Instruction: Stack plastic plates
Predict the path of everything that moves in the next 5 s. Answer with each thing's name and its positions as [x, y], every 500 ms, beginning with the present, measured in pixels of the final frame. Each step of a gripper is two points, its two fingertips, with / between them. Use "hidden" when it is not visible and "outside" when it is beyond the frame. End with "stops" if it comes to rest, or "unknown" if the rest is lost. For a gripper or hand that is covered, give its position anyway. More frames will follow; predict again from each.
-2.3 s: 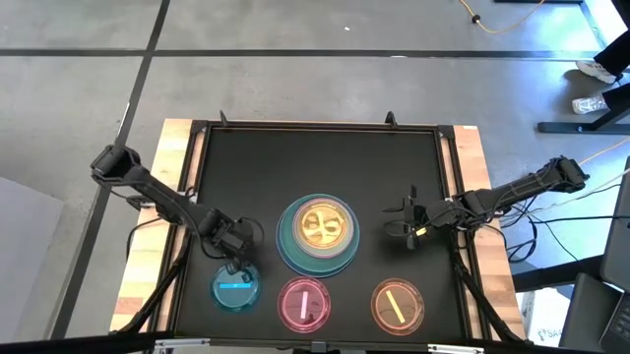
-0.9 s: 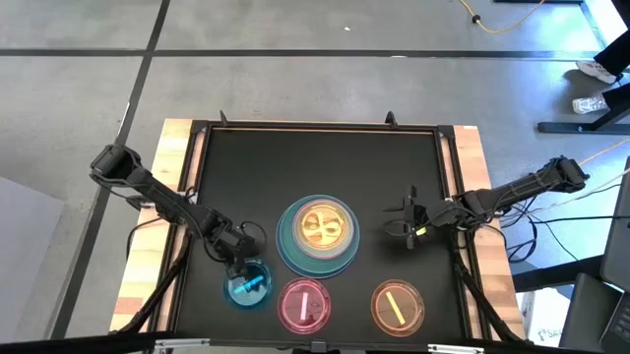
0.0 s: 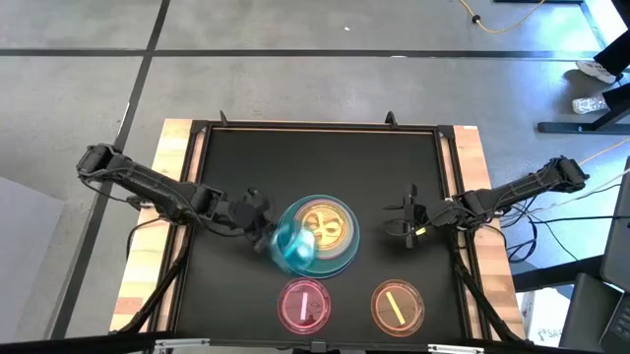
translucent blue plate: [292, 246] [311, 230] [321, 225] stops
translucent pink plate: [304, 305] [304, 305] [304, 305] [304, 305] [304, 305] [304, 305] [302, 308] [308, 303] [316, 280] [323, 249] [327, 225]
robot's left gripper: [276, 229]/[276, 229] [301, 208]/[302, 209] [303, 214]/[305, 220] [289, 268]/[290, 274] [285, 284]/[288, 289] [286, 287]/[289, 291] [289, 289]/[290, 290] [294, 283]/[294, 283] [311, 247]/[311, 248] [315, 224]/[315, 224] [309, 215]/[310, 217]

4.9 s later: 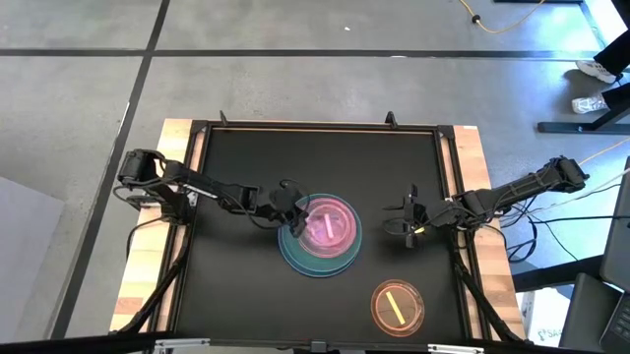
translucent orange plate: [398, 307] [398, 307] [398, 307] [398, 307] [398, 307] [398, 307] [399, 307] [378, 285] [345, 245] [327, 229] [324, 231]
robot's left gripper: [309, 216]/[309, 216] [309, 208]/[312, 214] [326, 226]/[328, 235] [327, 225]/[329, 234] [327, 225]/[329, 234] [327, 225]/[329, 234] [327, 225]/[329, 234] [327, 224]/[329, 233] [304, 217]/[309, 226] stops
robot's right gripper: [383, 221]/[384, 211] [384, 226]/[383, 215] [385, 232]/[383, 222] [391, 257]/[388, 247] [397, 277]/[393, 269] [398, 287]/[393, 278] [392, 284]/[392, 284] [381, 272]/[381, 272] [350, 214]/[350, 214] [336, 205]/[336, 204] [332, 214]/[333, 208]

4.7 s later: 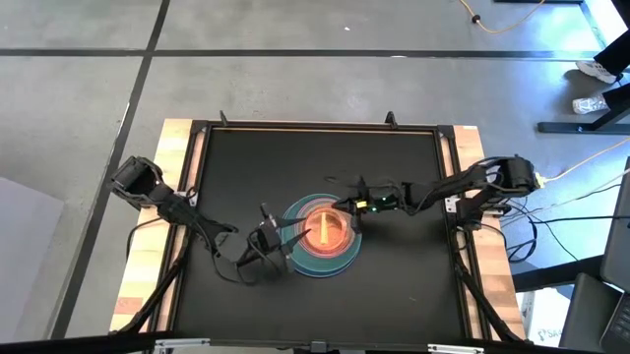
robot's left gripper: [306, 219]/[310, 229] [308, 214]/[312, 223] [320, 193]/[322, 202] [286, 182]/[286, 183] [260, 180]/[260, 180] [253, 182]/[253, 182] [254, 187]/[254, 188] [253, 195]/[253, 195] stops
robot's right gripper: [332, 205]/[332, 205] [340, 205]/[340, 195] [371, 181]/[373, 169] [375, 174]/[375, 172] [375, 178]/[375, 177] [393, 180]/[393, 179] [396, 185]/[396, 184] stops

